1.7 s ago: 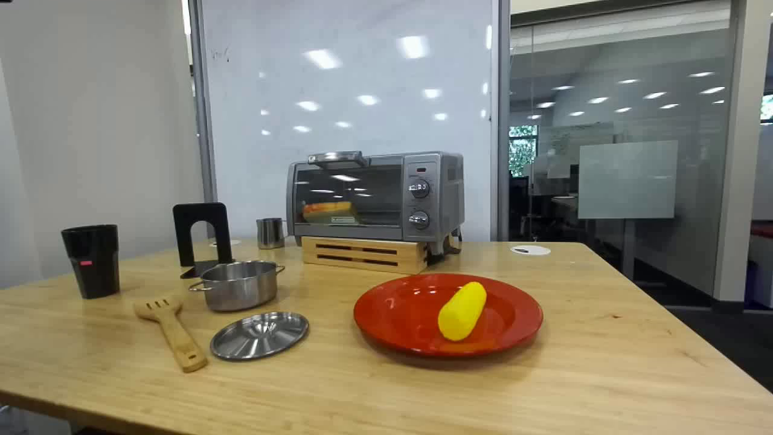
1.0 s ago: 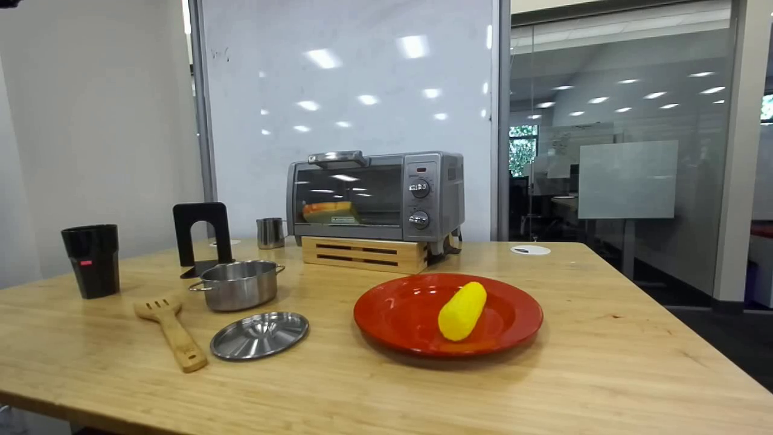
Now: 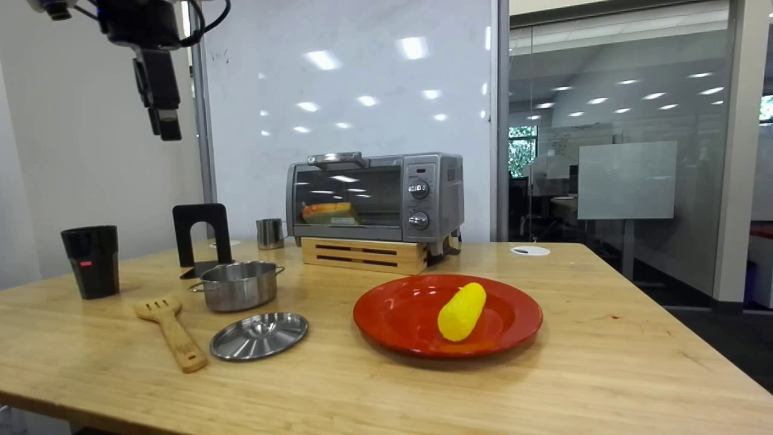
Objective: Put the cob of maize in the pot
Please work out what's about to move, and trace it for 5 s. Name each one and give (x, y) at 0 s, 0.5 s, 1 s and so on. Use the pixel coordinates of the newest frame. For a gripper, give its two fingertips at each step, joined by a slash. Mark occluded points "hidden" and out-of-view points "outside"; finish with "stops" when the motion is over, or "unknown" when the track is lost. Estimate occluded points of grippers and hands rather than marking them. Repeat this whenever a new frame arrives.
gripper: (175, 138)/(164, 134) (215, 138)/(203, 136) (216, 136)/(204, 134) (306, 123)/(287, 122) (417, 134)/(381, 139) (471, 180)/(430, 184) (472, 178)/(431, 182) (489, 230)/(440, 229) (534, 263)/(470, 267) (516, 274)/(453, 277) (497, 294)/(430, 292)

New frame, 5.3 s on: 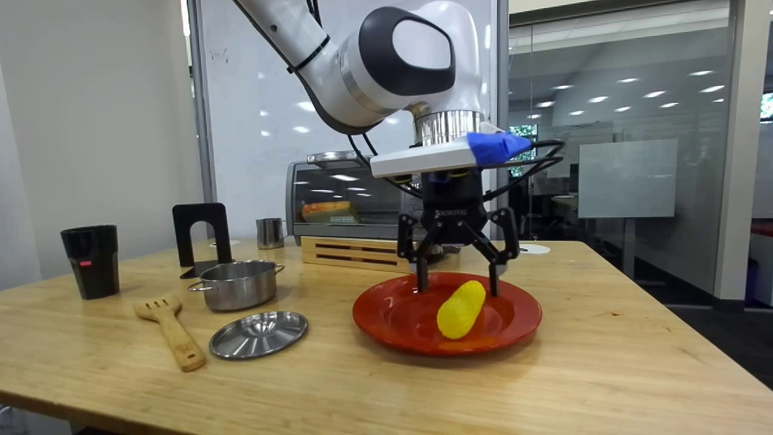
yellow maize cob: (461, 311) (461, 311) (461, 311) (461, 311) (451, 301) (431, 284) (371, 263) (316, 244) (286, 244) (257, 245) (232, 244)
gripper: (495, 295)/(428, 293) (493, 292)/(430, 291) (493, 292)/(430, 292) (492, 313)/(432, 311) (475, 316)/(446, 316) (455, 295)/(432, 296) (388, 271)/(366, 274) (332, 253)/(311, 258) (297, 236)/(277, 242) (272, 246)/(252, 252) (248, 250)/(227, 254)

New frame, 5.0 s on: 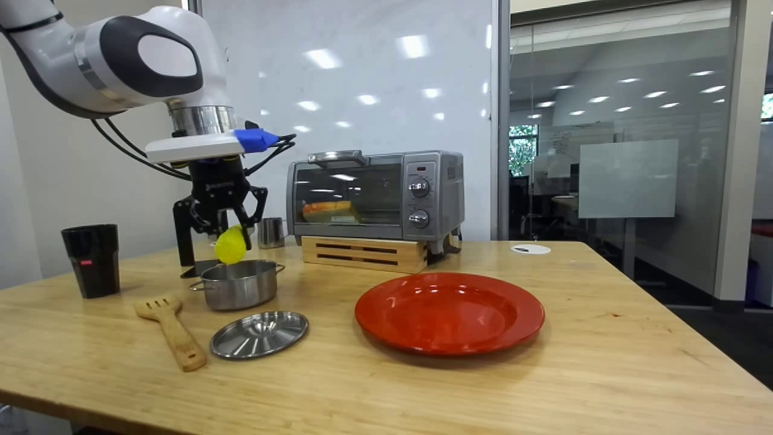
yellow maize cob: (232, 244) (238, 244) (248, 252) (254, 260) (256, 266) (257, 267) (254, 273) stops
gripper: (248, 250)/(227, 254) (253, 247)/(233, 250) (265, 257)/(246, 260) (265, 265)/(246, 268) (269, 273)/(250, 277) (269, 273)/(250, 277) (276, 279)/(240, 290) (285, 271)/(234, 293) (275, 259)/(222, 285) (274, 246)/(222, 273) (328, 240)/(273, 270)

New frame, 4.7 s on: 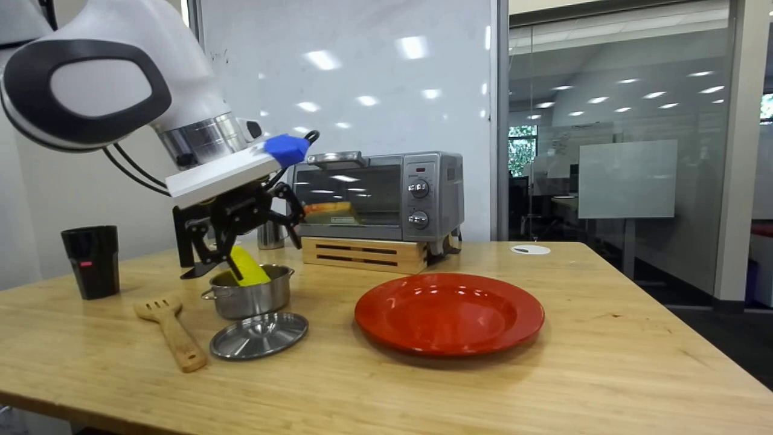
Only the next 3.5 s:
gripper: (294, 247)/(242, 276) (326, 236)/(271, 266) (321, 225)/(267, 254) (291, 166)/(233, 184) (317, 139)/(261, 156) stops

